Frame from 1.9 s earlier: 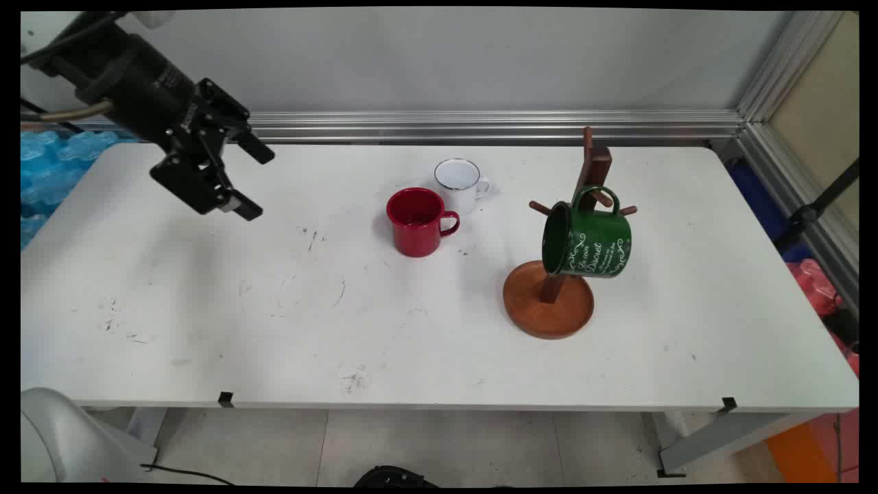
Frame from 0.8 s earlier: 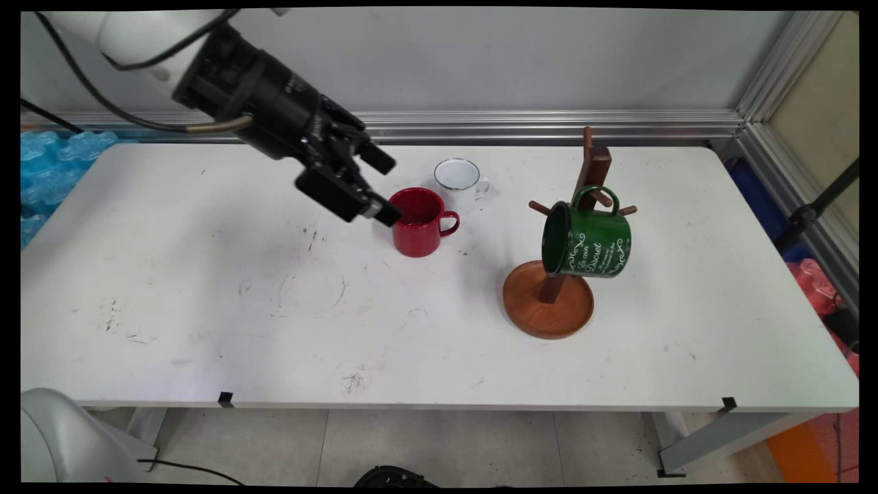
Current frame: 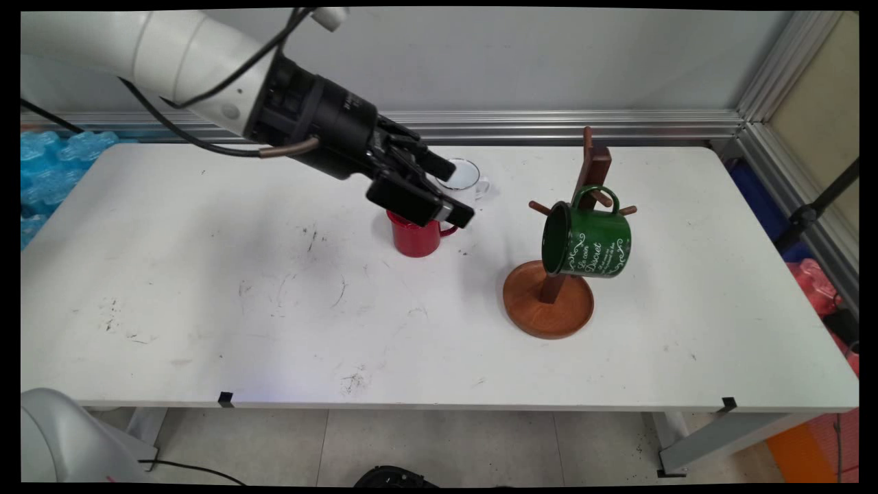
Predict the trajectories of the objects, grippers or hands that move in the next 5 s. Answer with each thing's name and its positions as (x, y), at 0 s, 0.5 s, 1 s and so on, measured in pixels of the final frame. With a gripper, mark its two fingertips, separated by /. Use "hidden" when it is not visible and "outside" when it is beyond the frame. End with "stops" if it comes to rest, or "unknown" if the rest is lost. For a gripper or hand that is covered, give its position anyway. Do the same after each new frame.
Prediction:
black robot gripper: (471, 218)/(453, 174) (500, 230)/(480, 186) (528, 243)/(506, 199) (552, 256)/(525, 212) (567, 262)/(542, 220) (579, 266)/(556, 225) (586, 271)/(562, 231) (586, 265)/(574, 244) (587, 263)/(582, 253) stops

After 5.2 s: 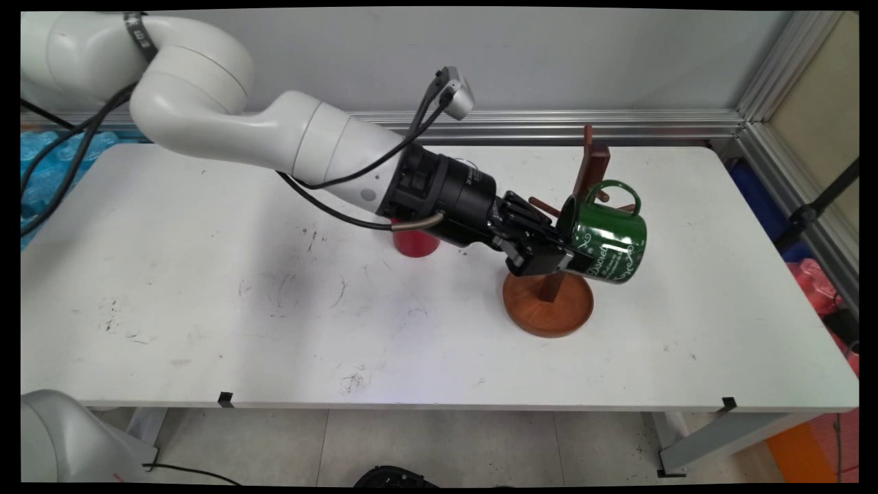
green mug: (602, 236) (600, 234) (592, 232) (568, 225) (525, 218) (467, 217) (424, 217) (399, 228) (376, 242) (375, 260) (375, 278)
black robot gripper: (593, 265)/(587, 255) (588, 265)/(584, 254) (578, 265)/(574, 254) (551, 258)/(549, 247) (506, 250)/(506, 239) (447, 246)/(448, 236) (402, 242)/(406, 234) (381, 252)/(385, 243) (364, 263)/(366, 255) (364, 280)/(366, 272) (364, 296)/(366, 289)

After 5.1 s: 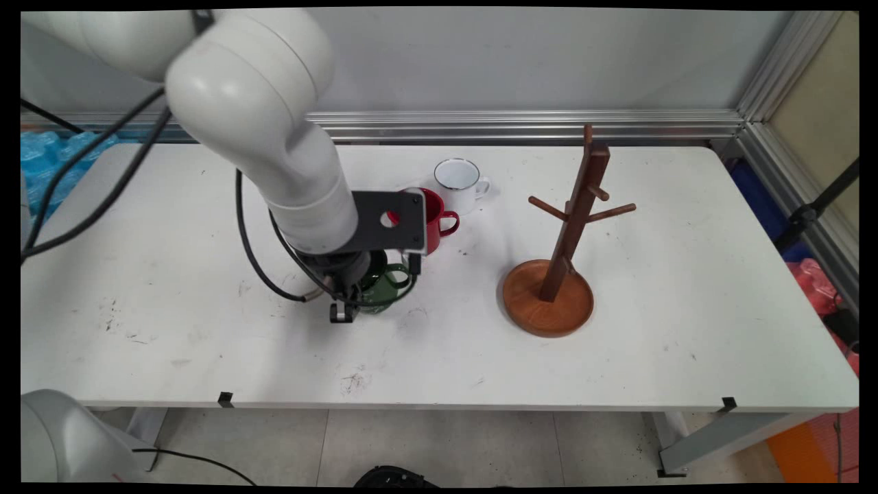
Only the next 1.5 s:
green mug: (375, 280) (377, 289) (380, 297) (381, 303)
black robot gripper: (364, 298)/(366, 291) (367, 307)/(370, 300) (371, 316)/(373, 309) (373, 322)/(376, 316)

